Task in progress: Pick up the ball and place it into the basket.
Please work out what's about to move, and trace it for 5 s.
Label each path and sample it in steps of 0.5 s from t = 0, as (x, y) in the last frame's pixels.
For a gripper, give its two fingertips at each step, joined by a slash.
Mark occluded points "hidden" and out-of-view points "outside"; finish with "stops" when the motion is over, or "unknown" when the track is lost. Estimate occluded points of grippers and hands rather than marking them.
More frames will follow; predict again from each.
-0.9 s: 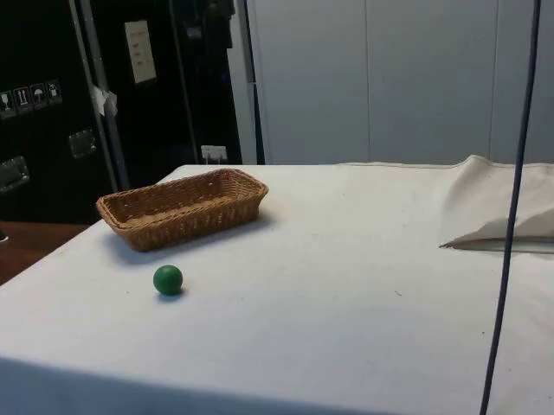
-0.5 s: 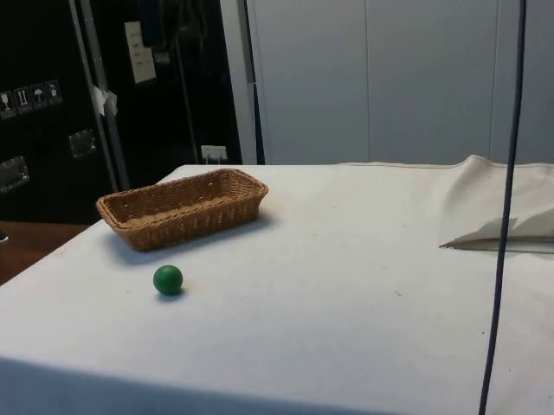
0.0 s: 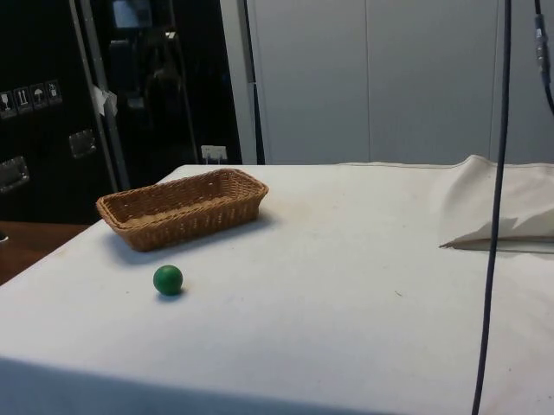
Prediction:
green ball: (168, 280) (168, 280) (168, 280) (168, 280) (168, 280) (168, 280) (169, 279) (165, 254) (160, 223) (156, 189) (152, 162)
black two-finger gripper: (136, 105)/(170, 90) (129, 156)/(162, 133) (138, 215)/(167, 188) (137, 250)/(166, 220) (145, 273)/(172, 241) (153, 286)/(174, 259) (158, 285)/(171, 266) (153, 260)/(167, 242) (148, 227)/(163, 212) (143, 190)/(159, 178) (139, 162)/(155, 152)

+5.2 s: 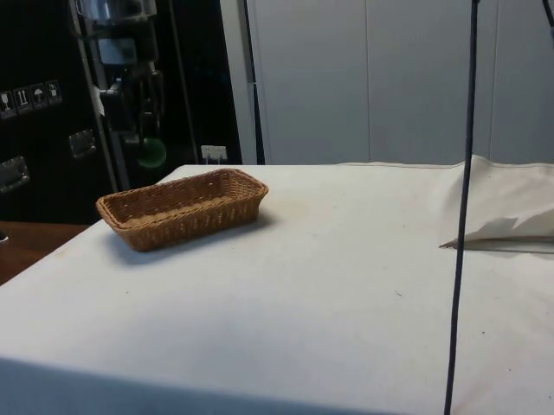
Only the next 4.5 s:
green ball: (151, 153) (160, 166) (168, 172) (174, 181) (182, 196) (183, 201) (191, 209) (190, 209) (191, 210) (194, 212)
black two-finger gripper: (137, 153)/(153, 144) (148, 166)/(162, 156) (156, 173)/(170, 162) (165, 183)/(177, 172) (174, 200)/(185, 188) (176, 204)/(187, 192) (169, 202)/(189, 180) (160, 189)/(182, 168) (148, 167)/(171, 149) (155, 140)/(178, 124)

